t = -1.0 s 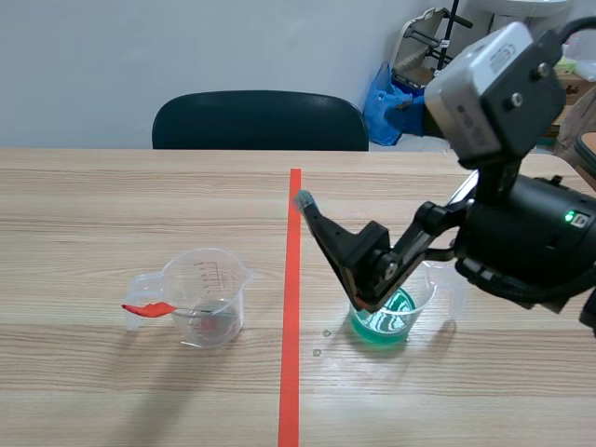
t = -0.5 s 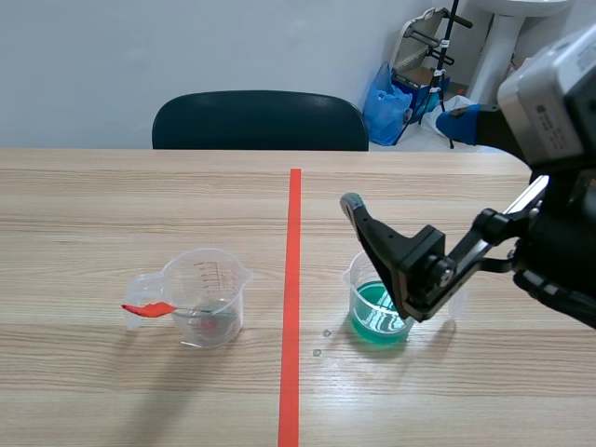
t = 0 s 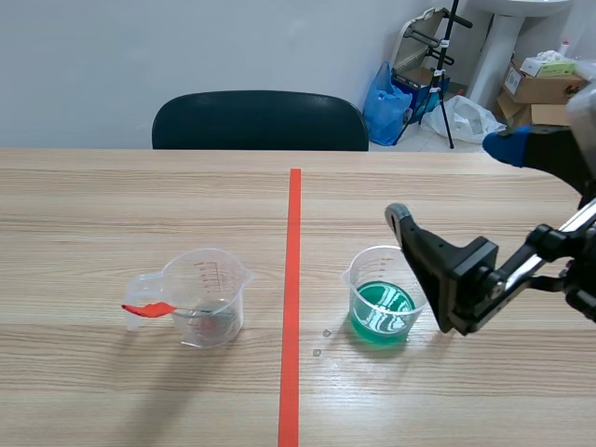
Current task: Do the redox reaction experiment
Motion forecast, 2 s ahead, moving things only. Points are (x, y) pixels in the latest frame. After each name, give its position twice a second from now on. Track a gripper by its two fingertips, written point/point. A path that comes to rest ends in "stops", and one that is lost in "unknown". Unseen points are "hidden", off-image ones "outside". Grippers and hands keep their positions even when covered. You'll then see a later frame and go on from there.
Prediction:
robot's right gripper: (407, 205)/(500, 144) (420, 191)/(515, 123) (420, 190)/(515, 123) (420, 190)/(515, 123) (420, 198)/(514, 126)

